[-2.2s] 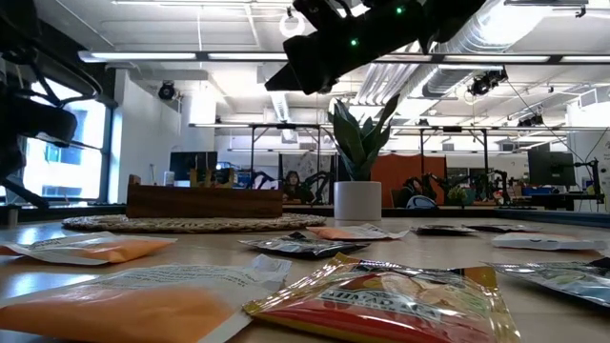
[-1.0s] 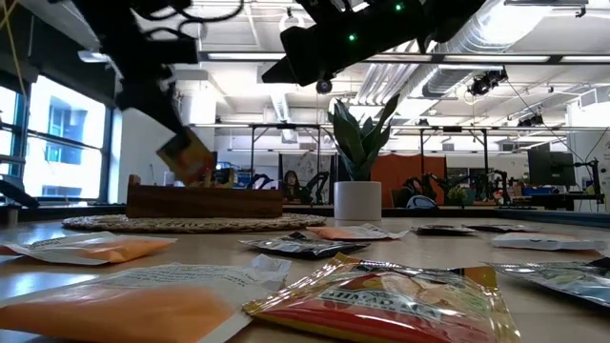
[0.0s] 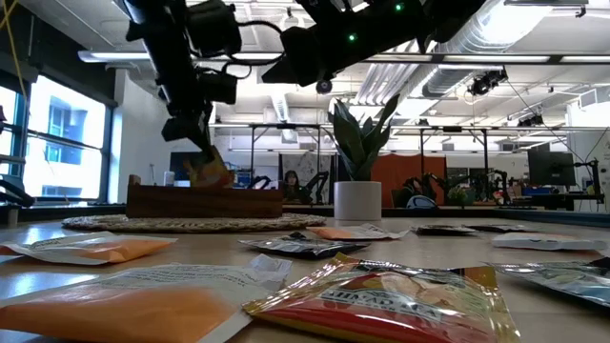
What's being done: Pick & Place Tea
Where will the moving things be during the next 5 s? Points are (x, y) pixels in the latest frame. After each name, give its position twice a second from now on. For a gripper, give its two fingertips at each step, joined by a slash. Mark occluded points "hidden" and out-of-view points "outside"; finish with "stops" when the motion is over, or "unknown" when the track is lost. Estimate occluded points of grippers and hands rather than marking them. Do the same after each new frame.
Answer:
red and gold tea packet: (209, 172) (211, 185) (212, 186) (212, 186) (212, 186) (212, 185) (212, 185) (212, 184) (213, 189) stops
robot's left gripper: (209, 150)/(209, 150) (210, 162)/(209, 163) (220, 156)/(218, 163) (194, 112)/(195, 113) (181, 99)/(181, 98) (178, 107)/(178, 107) (177, 108)/(177, 108) (175, 111)/(175, 111) stops
robot's right gripper: (263, 80)/(268, 79) (263, 81)/(268, 80) (262, 80)/(266, 79) (257, 120)/(257, 120) (225, 111)/(229, 112) (214, 161)/(224, 162) (221, 167)/(222, 167) (221, 157)/(222, 157) (227, 164)/(230, 163) (225, 160)/(229, 158) (212, 74)/(213, 74)

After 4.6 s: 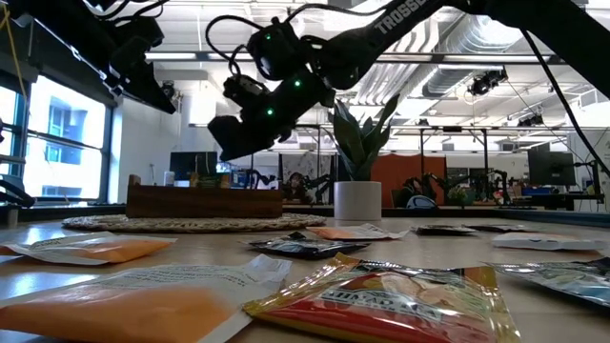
red and gold tea packet: (389, 301) (389, 301) (389, 301) (389, 301) (392, 301) (396, 279) (320, 234) (241, 194) (209, 181) (209, 189) (210, 192)
orange and white tea packet: (133, 305) (133, 305) (133, 305) (133, 305) (133, 305) (133, 305) (121, 303) (108, 301) (103, 300) stops
robot's right gripper: (221, 158)/(223, 158) (209, 50)/(210, 51) (254, 41)/(258, 63) (309, 127)/(310, 153) (429, 304)/(414, 291) (398, 310)/(396, 307) (249, 105)/(249, 104) (210, 143)/(210, 143) (219, 170)/(220, 168) (212, 168)/(214, 158) (224, 102)/(227, 94)

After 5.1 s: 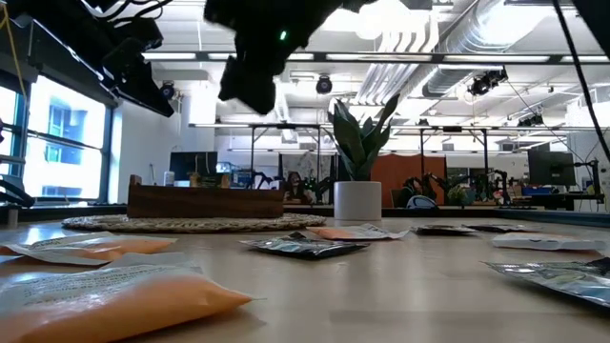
dark foil tea packet: (566, 280) (566, 280) (566, 280) (566, 280) (567, 281) (567, 281) (564, 277) (431, 242) (384, 233) (345, 225) (310, 218)
dark foil tea packet: (304, 247) (304, 247) (304, 247) (304, 247) (304, 247) (304, 247) (304, 247) (304, 247) (294, 245) (283, 244) (274, 243)
robot's right gripper: (222, 97)/(224, 90) (280, 124)/(279, 119) (353, 81)/(353, 84) (371, 75)/(367, 84) (485, 103)/(455, 127) outside/(559, 274) outside/(560, 286) (424, 210)/(424, 210) (327, 161)/(327, 160) (296, 134)/(296, 134) (328, 183)/(326, 175)

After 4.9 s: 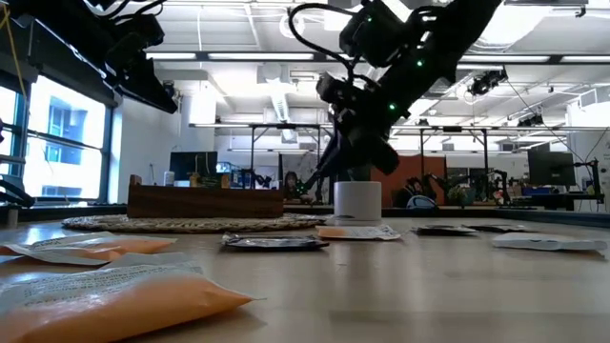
dark foil tea packet: (311, 218) (308, 218) (306, 218) (304, 218) (302, 218) (301, 218) (301, 218) (301, 218) (301, 217) (300, 216) (297, 212)
round woven placemat: (194, 222) (194, 222) (194, 222) (193, 222) (189, 222) (189, 222) (189, 222) (189, 222) (186, 222) stops
robot's right gripper: (321, 177)/(319, 171) (351, 213)/(346, 201) (339, 227)/(334, 214) (325, 219)/(325, 218) (298, 163)/(297, 162) (285, 160)/(285, 159) (320, 208)/(315, 198) (318, 224)/(314, 212) (322, 240)/(317, 231) (320, 233)/(320, 232) (315, 210)/(315, 210)

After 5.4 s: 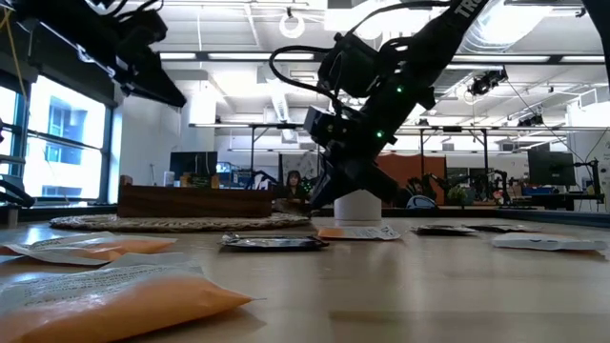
dark foil tea packet: (294, 209) (271, 196) (269, 196) (258, 192) (243, 174) (239, 160) (246, 168) (247, 193) stops
robot's left gripper: (185, 105)/(187, 103) (230, 127)/(228, 126) (259, 171)/(252, 176) (261, 172)/(260, 176) (252, 181)/(252, 181) (238, 127)/(238, 127) (245, 169)/(245, 169) (235, 171)/(239, 173) (242, 141)/(245, 141) (216, 99)/(219, 96) (215, 105)/(217, 101)
robot's right gripper: (311, 207)/(311, 207) (290, 190)/(290, 190) (287, 186)/(287, 186) (278, 174)/(278, 174) (276, 165)/(277, 163) (269, 141)/(272, 138) (269, 141)/(271, 138) (268, 141)/(271, 138) (269, 122)/(271, 118) (351, 158)/(350, 157) (470, 181)/(467, 173)

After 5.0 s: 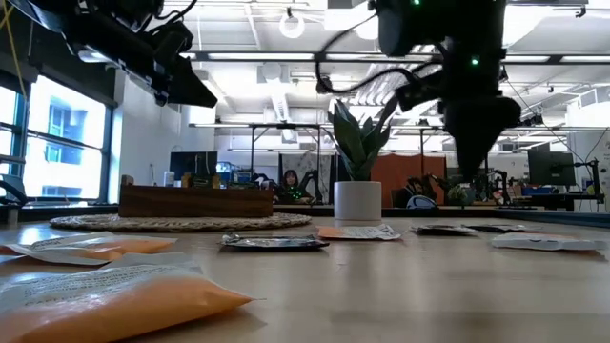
dark foil tea packet: (501, 229) (501, 229) (507, 229) (489, 229) (484, 228) (478, 226) (442, 220) (399, 212) (372, 210) (354, 204) (355, 203)
dark foil tea packet: (443, 231) (443, 231) (443, 231) (443, 231) (443, 231) (443, 231) (440, 231) (437, 231) (429, 230) (422, 230) (422, 230)
robot's left gripper: (215, 105)/(217, 101) (216, 104)/(217, 101) (218, 101)/(219, 98) (217, 101)/(219, 98) (217, 101)/(219, 98) (217, 101)/(219, 98) (217, 101)/(219, 98) (220, 99)/(221, 95) (271, 131)/(267, 123) (331, 166)/(330, 153) (346, 178)/(345, 169)
robot's right gripper: (470, 181)/(467, 173) (524, 193)/(529, 187) (527, 229)/(541, 227) (486, 213)/(498, 212) (486, 234)/(497, 233) (491, 236)/(496, 235) (434, 206)/(434, 207) (410, 193)/(411, 193) (389, 200)/(389, 200) (362, 177)/(362, 177) (359, 173)/(359, 173)

